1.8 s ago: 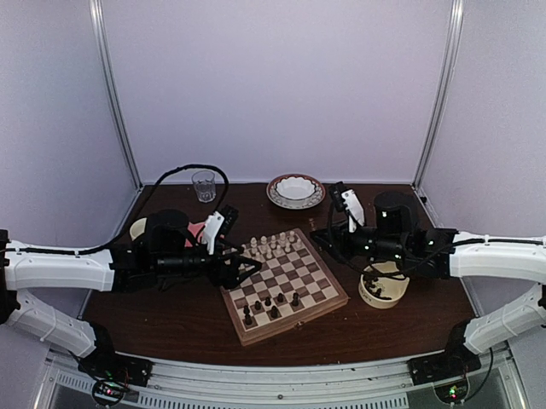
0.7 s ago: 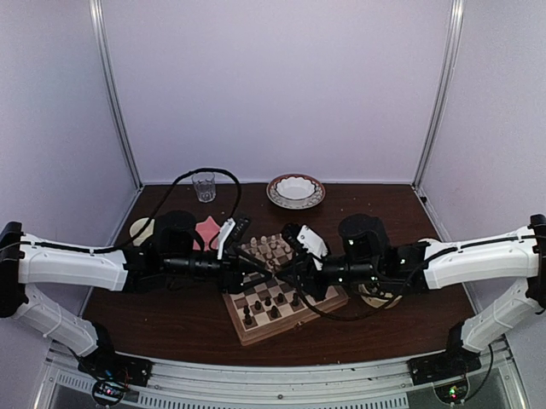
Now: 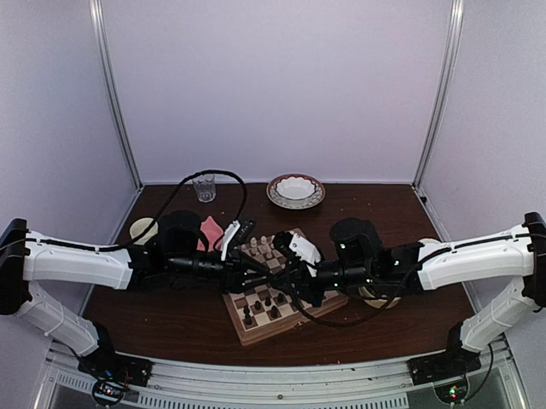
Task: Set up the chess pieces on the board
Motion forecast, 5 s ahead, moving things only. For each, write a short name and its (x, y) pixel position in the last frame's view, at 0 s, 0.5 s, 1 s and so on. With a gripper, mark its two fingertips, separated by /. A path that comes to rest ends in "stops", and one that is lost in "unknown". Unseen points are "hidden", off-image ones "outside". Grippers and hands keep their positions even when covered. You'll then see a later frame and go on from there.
tall dark chess piece: (270, 276) (272, 277) (273, 278) (270, 267) (267, 256) (266, 253) (265, 252) hidden hidden hidden hidden
robot's left gripper: (269, 272)/(273, 278) (271, 273)/(272, 275) (270, 272)/(271, 273) (262, 254)/(263, 256) (256, 246)/(257, 248) (256, 244)/(256, 246) (255, 243)/(255, 245) (252, 242)/(253, 244) (237, 244)/(239, 246) (228, 242)/(230, 244) (220, 240)/(222, 242)
robot's right gripper: (272, 286)/(275, 280) (272, 287)/(275, 281) (270, 292)/(281, 267) (278, 272)/(290, 251) (277, 265)/(283, 253) (277, 264)/(280, 252) (275, 264)/(278, 255) (277, 261)/(278, 258) (299, 258)/(302, 256) (306, 288)/(310, 285) (297, 297)/(301, 293)

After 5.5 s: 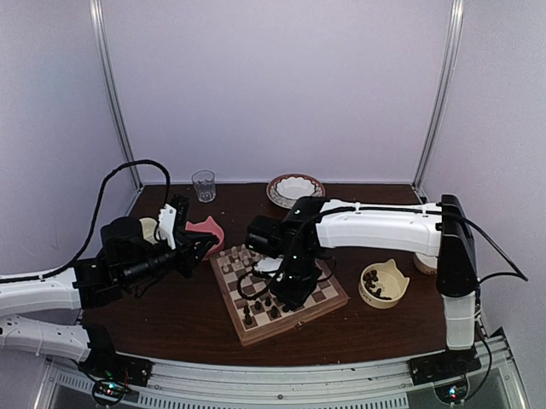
robot's right gripper: (293, 306)/(296, 302) (292, 305)/(296, 300) (292, 305)/(295, 301) (288, 304)/(291, 299) (285, 306)/(292, 297) (284, 304)/(290, 294) (283, 300)/(288, 293) (284, 299)/(287, 294) (285, 300)/(288, 295) (286, 304)/(290, 298) (278, 296)/(287, 284)

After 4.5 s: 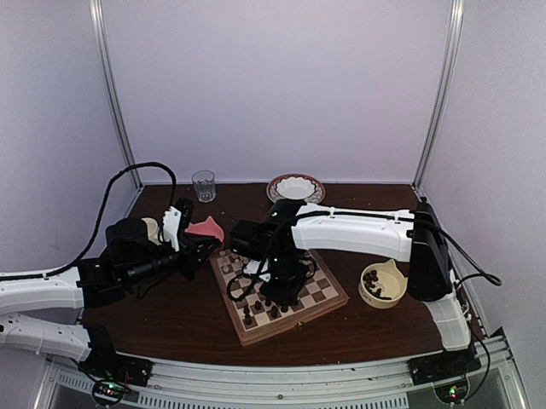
robot's left gripper: (215, 239)/(217, 241) (216, 241)/(219, 243) (237, 248)/(239, 250) (273, 270)/(275, 272) (287, 278)/(288, 280) (289, 283)/(292, 285) (284, 268)/(294, 279) (242, 246)/(255, 256) (233, 242)/(246, 251) (230, 238)/(244, 247) (230, 238)/(244, 247)
robot's right gripper: (285, 305)/(291, 297) (277, 293)/(286, 281) (301, 252)/(311, 243) (322, 237)/(335, 230) (334, 226)/(349, 221) (335, 223)/(351, 218) (333, 226)/(348, 220) (300, 251)/(309, 245) (289, 271)/(297, 266) (287, 281)/(296, 276) (286, 285)/(293, 281)

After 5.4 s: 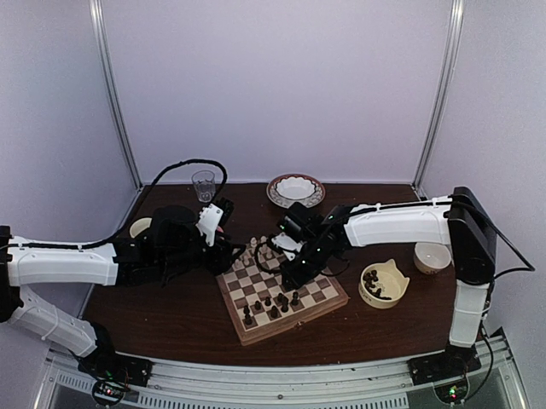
robot's right gripper: (285, 286)/(291, 282) (287, 288)/(290, 285) (288, 292)/(291, 289) (288, 292)/(291, 289) (289, 292)/(293, 289) (290, 293)/(294, 290) (290, 294)/(295, 289) (294, 281)/(301, 275) (294, 287)/(300, 281) (290, 297)/(296, 290) (289, 298)/(294, 291)

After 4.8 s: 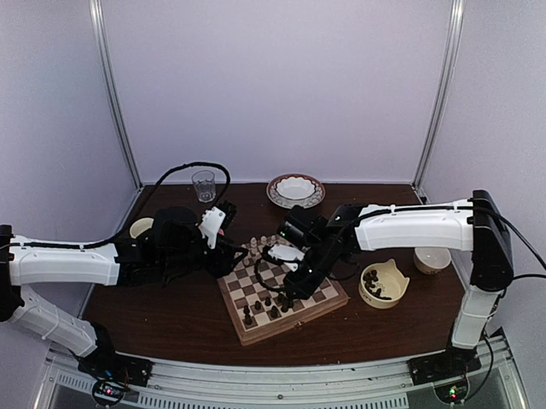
robot's right gripper: (289, 297)/(295, 291) (289, 297)/(293, 293) (290, 299)/(293, 295) (291, 299)/(293, 296) (295, 298)/(297, 296) (294, 302)/(301, 293) (314, 258)/(324, 250) (371, 260)/(379, 259) (371, 275)/(378, 273) (372, 271)/(377, 270) (366, 262)/(369, 262)

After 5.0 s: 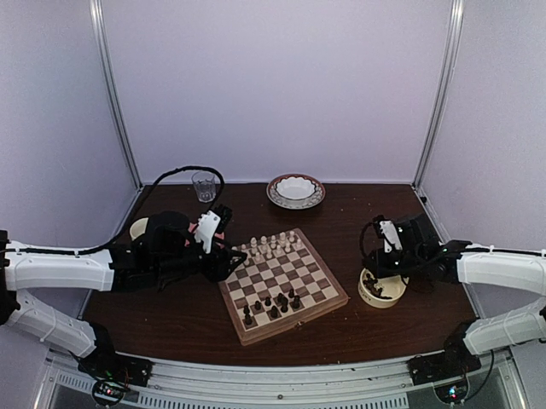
small dark chess piece: hidden hidden (330, 265) (311, 270) (292, 273) (287, 277) (289, 276) (290, 276) (292, 276) (292, 276) (284, 273)
robot's left gripper: (232, 246)/(246, 256) (241, 250)/(254, 263) (249, 252)/(265, 276) (248, 250)/(265, 273) (266, 259)/(277, 270) (283, 270)/(287, 273) (286, 273)/(289, 275) (286, 274)/(289, 275) (288, 275)/(290, 276) (286, 275)/(288, 276) (270, 261)/(271, 262)
robot's right gripper: (364, 262)/(367, 262) (339, 262)/(341, 261) (331, 268)/(333, 267) (314, 275)/(316, 273) (294, 270)/(295, 267) (288, 278)/(289, 274) (288, 278)/(289, 275) (289, 278)/(291, 275) (290, 280)/(292, 277) (290, 279)/(300, 260) (292, 245)/(301, 234)

